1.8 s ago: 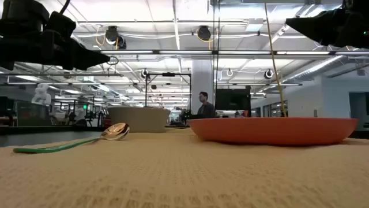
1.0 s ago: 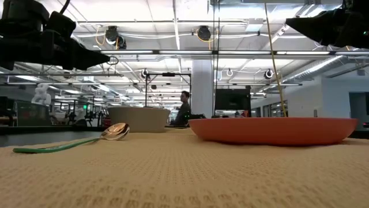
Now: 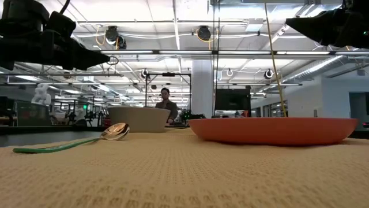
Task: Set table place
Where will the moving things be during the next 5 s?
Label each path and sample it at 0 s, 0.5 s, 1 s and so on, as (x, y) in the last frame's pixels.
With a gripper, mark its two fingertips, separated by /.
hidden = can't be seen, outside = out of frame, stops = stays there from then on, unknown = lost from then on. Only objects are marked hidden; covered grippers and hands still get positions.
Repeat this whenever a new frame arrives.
left gripper: (110, 58)/(110, 60) (110, 58)/(110, 60) (110, 58)/(110, 60) (110, 58)/(110, 60) (110, 58)/(110, 60) (109, 51)/(110, 52) (109, 42)/(110, 43) (117, 39)/(117, 41) (134, 50)/(134, 51) (143, 60)/(143, 61) (139, 82)/(139, 83)
right gripper: (286, 20)/(286, 23) (286, 20)/(286, 23) (286, 20)/(286, 23) (286, 20)/(286, 23) (286, 20)/(286, 23) (287, 18)/(286, 20) (288, 15)/(287, 17) (287, 17)/(286, 20) (284, 24)/(284, 26) (283, 29)/(282, 32) (283, 32)/(282, 34)

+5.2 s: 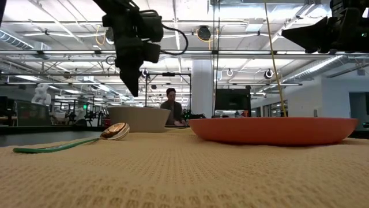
beige bowl: (139, 120) (139, 120) (139, 120) (139, 120) (139, 120) (142, 118) (149, 111) (155, 104) (160, 100) (168, 96) (208, 83)
left gripper: (136, 96)/(137, 96) (137, 101)/(138, 102) (138, 106)/(140, 108) (137, 117)/(140, 117) (138, 121)/(140, 121) (142, 118)/(143, 117) (148, 110)/(148, 109) (153, 102)/(154, 101) (156, 97)/(157, 96) (165, 93)/(165, 92) (206, 78)/(205, 78)

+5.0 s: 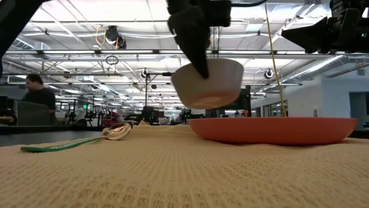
beige bowl: (208, 83) (224, 88) (240, 93) (251, 98) (254, 102) (254, 107) (255, 112) stops
left gripper: (206, 78)/(205, 78) (222, 84)/(221, 84) (239, 90)/(237, 90) (248, 96)/(246, 96) (245, 103)/(243, 102) (244, 113)/(242, 112) (243, 118)/(240, 117) (247, 117)/(244, 115) (249, 114)/(246, 113) (244, 107)/(242, 106) (243, 104)/(239, 104)

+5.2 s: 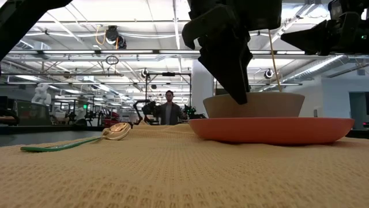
left gripper: (243, 104)/(239, 104) (242, 93)/(235, 95) (238, 85)/(231, 87) (235, 85)/(230, 86) (234, 86)/(232, 86) (224, 63)/(222, 64) (214, 41)/(213, 42) (206, 23)/(205, 24) outside outside outside

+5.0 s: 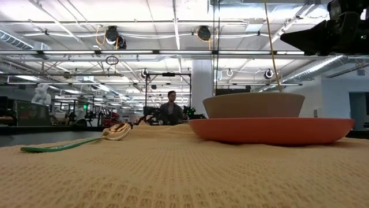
left gripper: outside (135, 0)/(135, 1) (138, 0)/(138, 0) (134, 0)/(134, 1) (130, 2)/(130, 5) (127, 10)/(127, 13) (114, 8)/(114, 11) (99, 4)/(99, 7) (93, 12)/(93, 16) (89, 30)/(89, 33) (88, 48)/(88, 51)

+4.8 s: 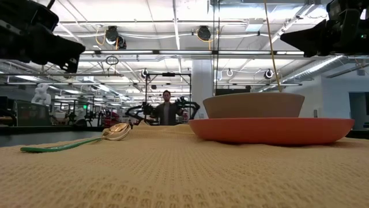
left gripper: (84, 47)/(84, 50) (94, 51)/(94, 53) (98, 40)/(98, 42) (100, 47)/(100, 49) (101, 53)/(101, 56) (101, 59)/(101, 61) (101, 59)/(101, 61) (101, 59)/(101, 62) (101, 60)/(101, 63) (101, 60)/(101, 63) (101, 56)/(101, 59)
right gripper: (281, 36)/(280, 39) (282, 27)/(282, 30) (282, 23)/(281, 26) (273, 33)/(272, 36) (268, 47)/(269, 49) (269, 61)/(270, 62) (279, 90)/(280, 91) (287, 100)/(287, 100) (294, 104)/(294, 104) (298, 107)/(297, 107) (288, 106)/(288, 106)

